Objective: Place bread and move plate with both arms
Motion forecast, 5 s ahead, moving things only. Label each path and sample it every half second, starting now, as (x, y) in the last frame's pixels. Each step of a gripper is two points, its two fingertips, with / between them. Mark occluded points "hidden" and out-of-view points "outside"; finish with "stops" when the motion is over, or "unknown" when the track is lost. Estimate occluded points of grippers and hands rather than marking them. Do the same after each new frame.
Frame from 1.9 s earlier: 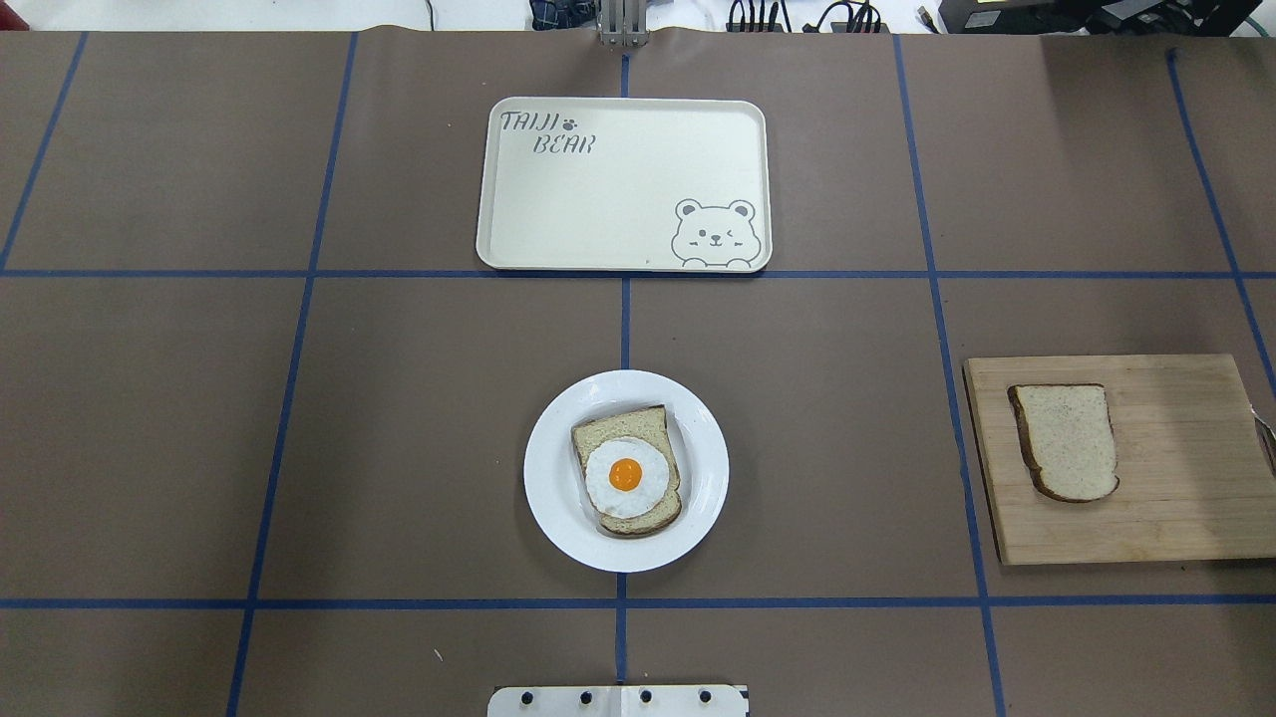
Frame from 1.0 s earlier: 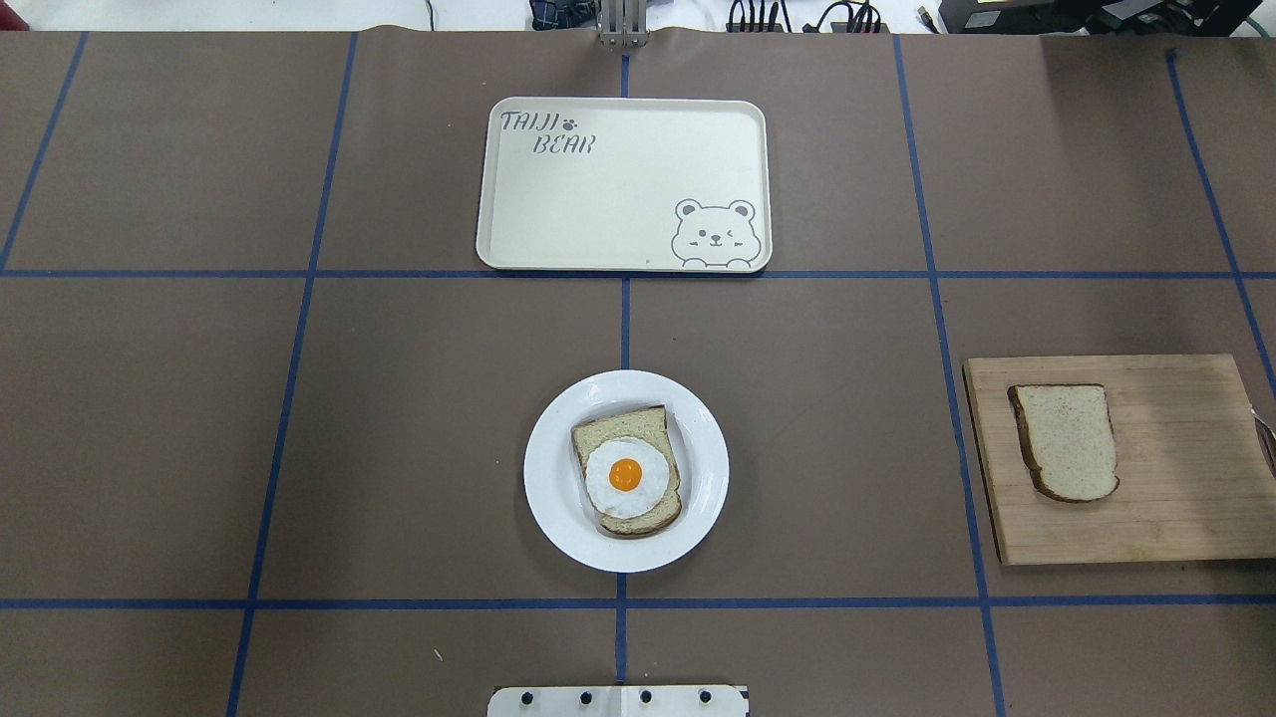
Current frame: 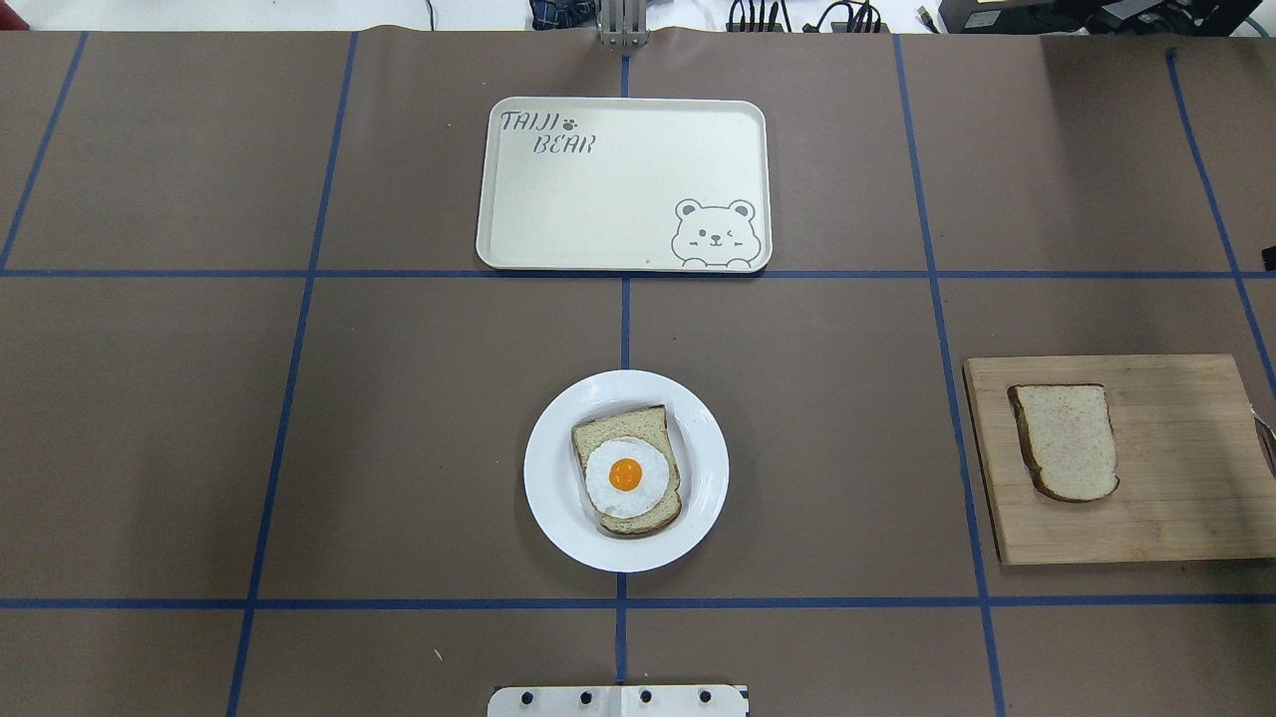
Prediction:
plain bread slice: (1065, 440) (1065, 440) (1065, 440) (1065, 440) (1065, 440) (1064, 440) (1063, 440) (1074, 439) (1085, 438) (1003, 425) (880, 407)
robot's right gripper: (1261, 264)/outside (1135, 338)/(1204, 349) (1081, 385)/(1140, 394) (1088, 412)/(1137, 417) (1083, 419)/(1122, 423) (1087, 424)/(1117, 427) (1096, 426)/(1104, 426) (1099, 426)/(1100, 426) (1122, 421)/(1123, 421) (1140, 398)/(1141, 398) (1033, 324)/(1034, 325)

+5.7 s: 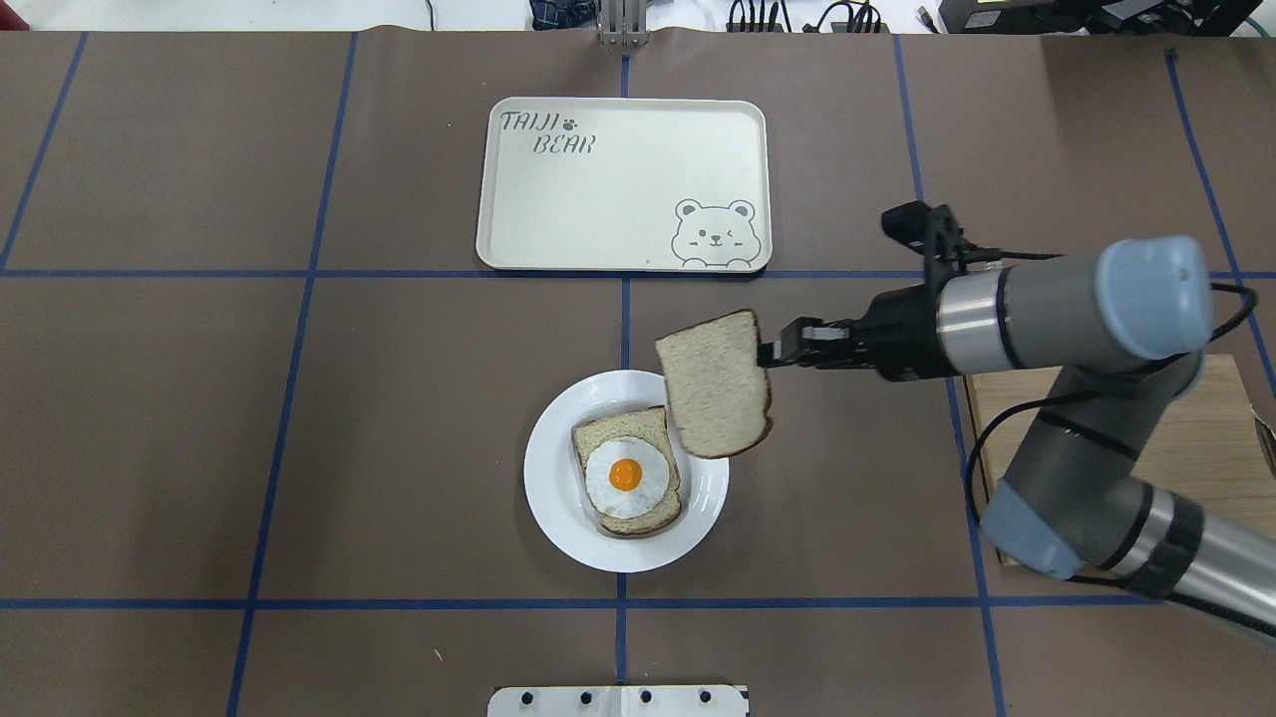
plain bread slice: (716, 382) (635, 434) (615, 467) (624, 475) stops
robot's left gripper: outside outside outside outside outside outside outside outside outside outside outside/(7, 215)
robot's right gripper: (759, 357)/(760, 357) (643, 423)/(644, 423) (652, 444)/(653, 444) (668, 447)/(672, 447) (701, 373)/(743, 375) (873, 247)/(939, 250) (1098, 232)/(1171, 215) outside outside outside outside

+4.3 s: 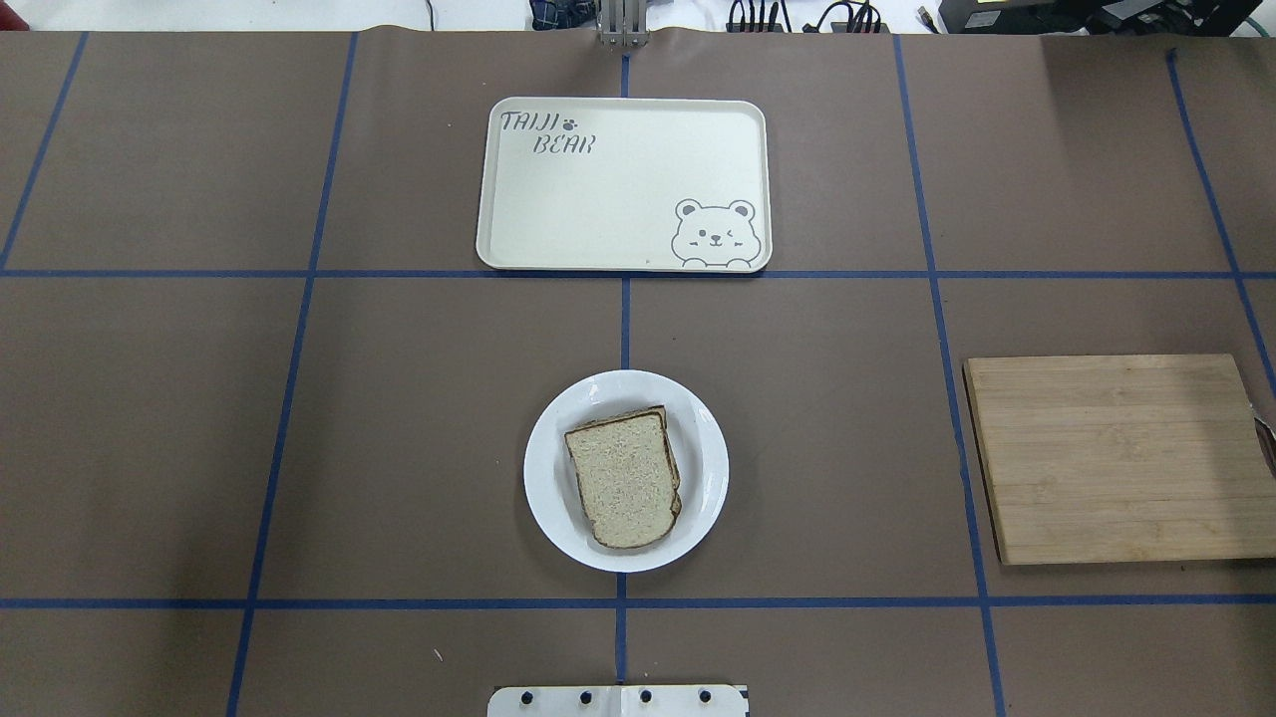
robot's left gripper: outside outside (98, 229)/(142, 236) (339, 340)/(391, 331) (469, 452)/(513, 430) (512, 481)/(542, 465) (520, 488)/(547, 473) (536, 492)/(557, 479) (553, 496)/(571, 486) (561, 494)/(572, 487) (571, 490)/(573, 489)

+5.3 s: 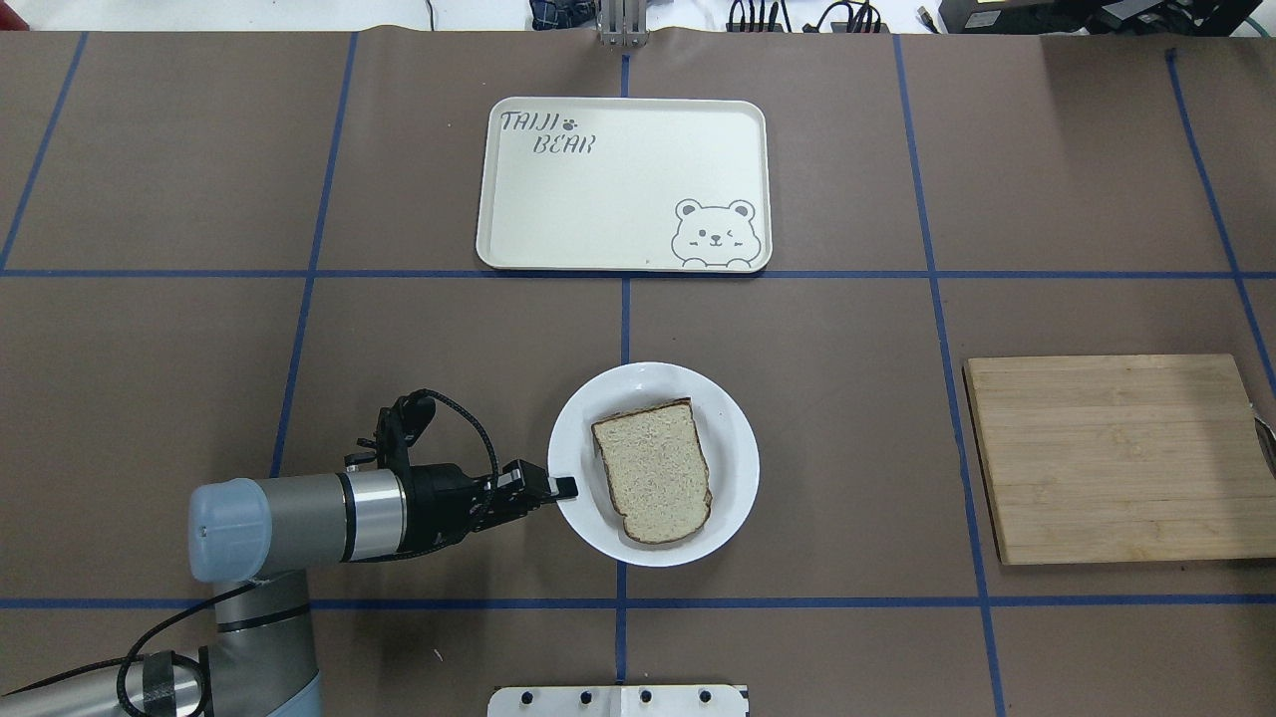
plain bread slice: (652, 470) (668, 412) (664, 279) (638, 175) (628, 149) (627, 155) stops
white round plate: (654, 464) (670, 408) (665, 278) (635, 178) (623, 153) (622, 158) stops
bread slice with fried egg: (654, 466) (670, 410) (665, 282) (638, 180) (628, 155) (627, 161) stops
robot's left gripper: (578, 489)/(579, 487) (598, 451)/(599, 449) (606, 333)/(607, 330) (594, 212)/(595, 209) (586, 199)/(586, 196) (590, 229)/(601, 203) (558, 274)/(593, 219) (466, 297)/(538, 275) (332, 269)/(414, 297) (126, 179)/(210, 240) outside

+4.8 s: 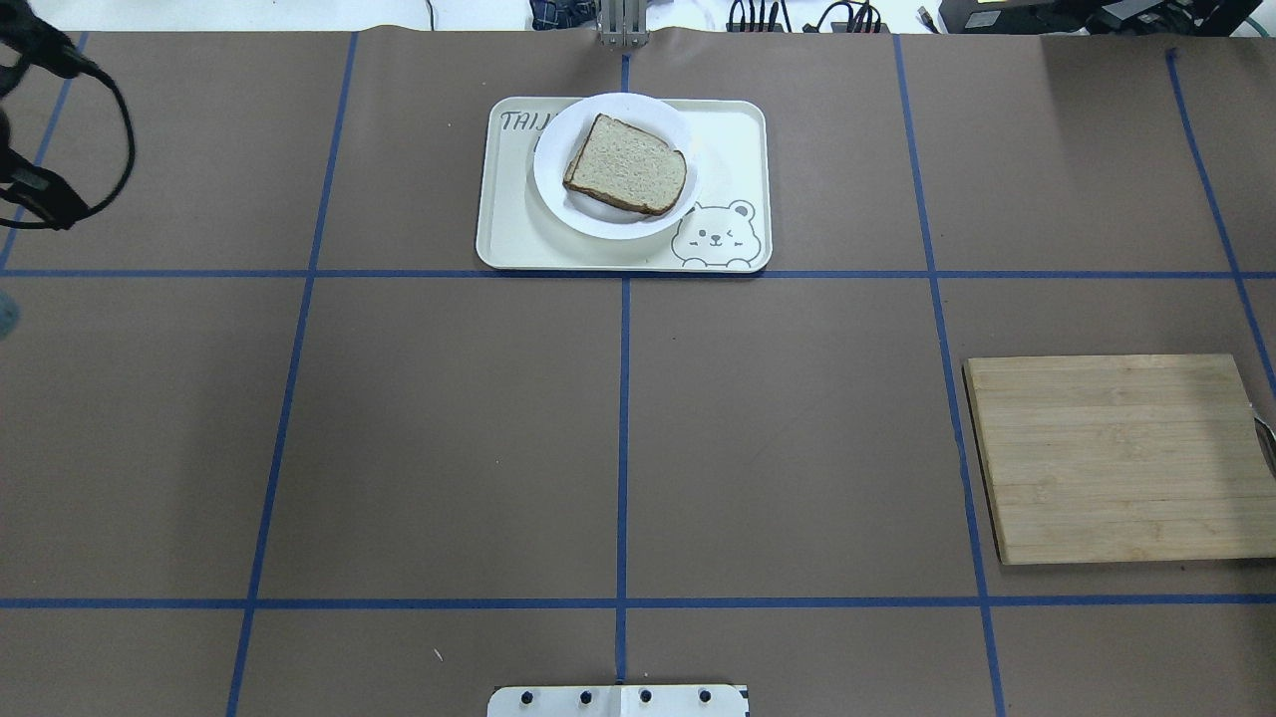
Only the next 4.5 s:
robot's left gripper: outside/(59, 224) outside outside outside stops

